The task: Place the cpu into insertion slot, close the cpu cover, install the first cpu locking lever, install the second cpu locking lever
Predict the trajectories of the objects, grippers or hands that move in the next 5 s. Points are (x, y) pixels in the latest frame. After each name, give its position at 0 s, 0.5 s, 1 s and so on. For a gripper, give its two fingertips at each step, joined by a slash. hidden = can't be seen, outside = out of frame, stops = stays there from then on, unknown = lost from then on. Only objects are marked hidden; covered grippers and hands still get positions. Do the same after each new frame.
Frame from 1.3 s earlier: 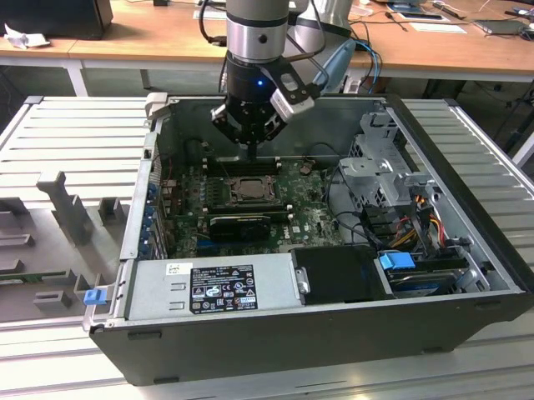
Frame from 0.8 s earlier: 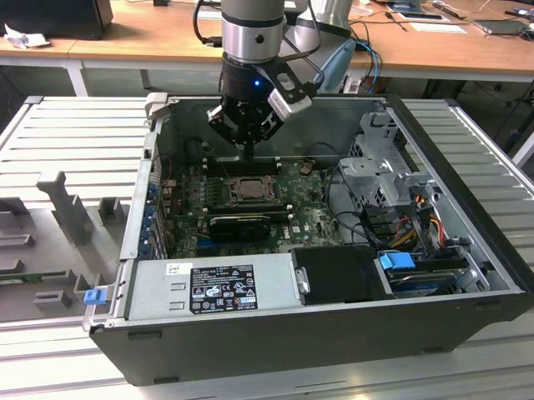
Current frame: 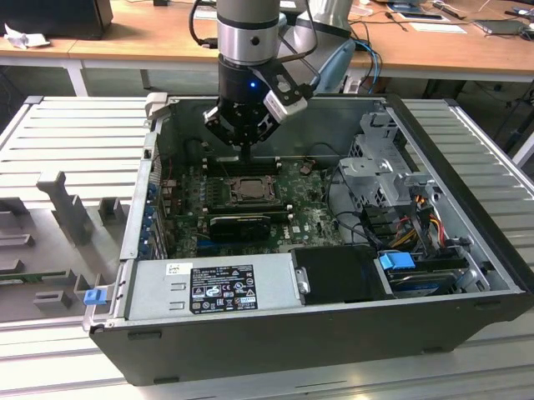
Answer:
gripper: (244, 162)/(244, 162) (242, 163)/(242, 163) (239, 166)/(239, 166) (232, 169)/(232, 169) (224, 169)/(223, 169) (219, 170)/(219, 170) (214, 172)/(214, 172) (211, 173)/(211, 173) (208, 174)/(208, 174) (208, 169)/(208, 169) (208, 163)/(208, 163)

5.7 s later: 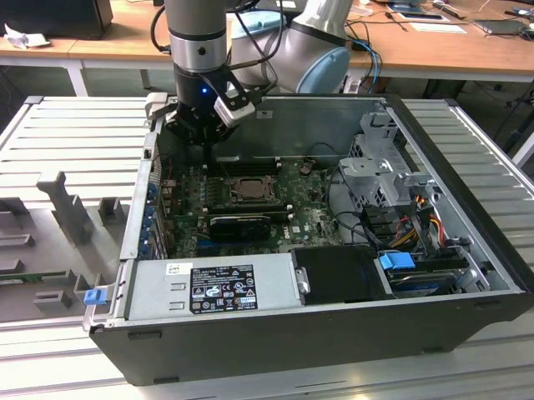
metal CPU locking lever: (220, 165) (222, 164) (224, 164) (226, 164) (229, 163) (231, 163) (243, 168) stops
gripper: (208, 161)/(208, 161) (211, 160)/(210, 160) (216, 160)/(216, 160) (221, 160)/(221, 160) (224, 160)/(223, 160) (227, 160)/(227, 160) (229, 160)/(229, 160) (231, 160)/(231, 160) (233, 160)/(233, 160) (236, 160)/(235, 160) (239, 160)/(239, 160)

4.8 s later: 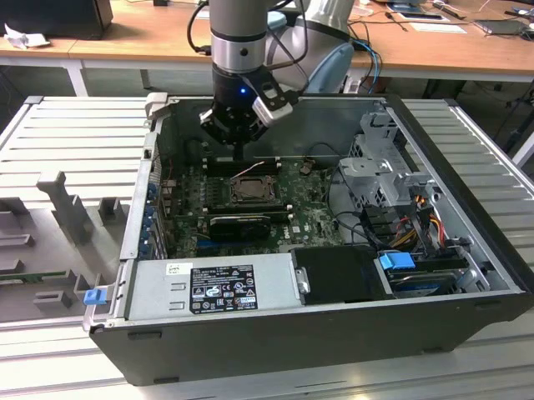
gripper: (238, 160)/(238, 160) (242, 160)/(242, 160) (244, 162)/(244, 162) (245, 162)/(245, 162) (248, 164)/(247, 164) (249, 165)/(249, 165) (250, 166)/(250, 166) (251, 166)/(251, 166) (252, 166)/(252, 166) (256, 167)/(255, 167) (257, 168)/(257, 168)

